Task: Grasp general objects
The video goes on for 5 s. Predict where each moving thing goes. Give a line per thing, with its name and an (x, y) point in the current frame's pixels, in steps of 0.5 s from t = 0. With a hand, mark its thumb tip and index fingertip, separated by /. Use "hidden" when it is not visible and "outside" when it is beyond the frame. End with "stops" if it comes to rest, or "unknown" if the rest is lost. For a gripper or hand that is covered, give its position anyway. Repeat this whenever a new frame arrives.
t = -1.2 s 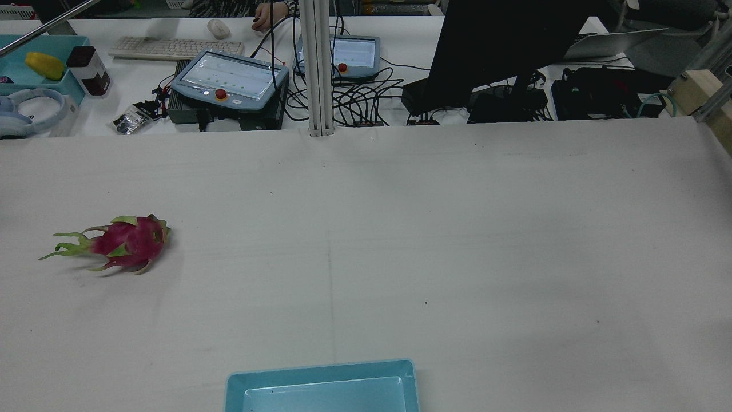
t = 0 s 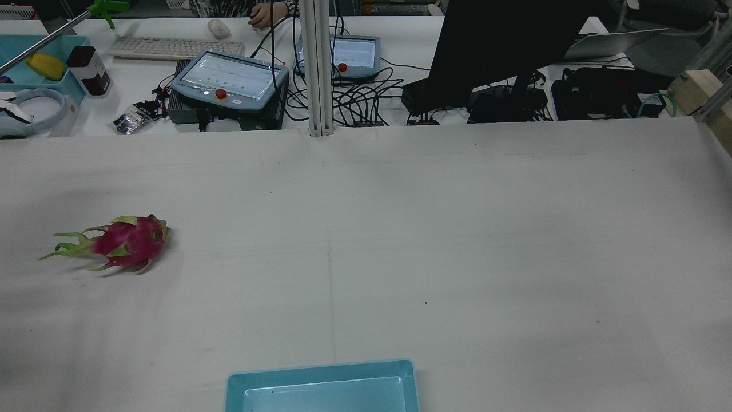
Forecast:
pink dragon fruit: (126, 241) (126, 241) (126, 241) (127, 241) (128, 247) (129, 253) (130, 259) (130, 265) (168, 237) (204, 226) (231, 285)
white and black robot hand: (0, 204)/(31, 122) (67, 258)/(135, 173) (85, 287)/(150, 201) (87, 299)/(153, 213) (89, 304)/(154, 223) (88, 301)/(150, 229) (86, 297)/(144, 233) (85, 293)/(138, 237) (120, 262)/(177, 211) (140, 248)/(225, 200) (159, 298)/(261, 255)

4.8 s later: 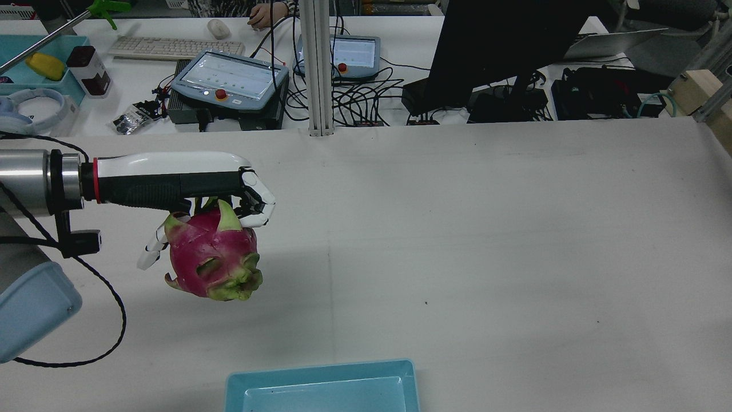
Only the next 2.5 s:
pink dragon fruit: (213, 251) (264, 346) (301, 410) (293, 411) hidden hidden
white and black robot hand: (142, 267)/(241, 223) (190, 354)/(296, 314) (227, 411)/(337, 390) (239, 411)/(335, 401) (222, 377)/(303, 340) (156, 272)/(201, 198)

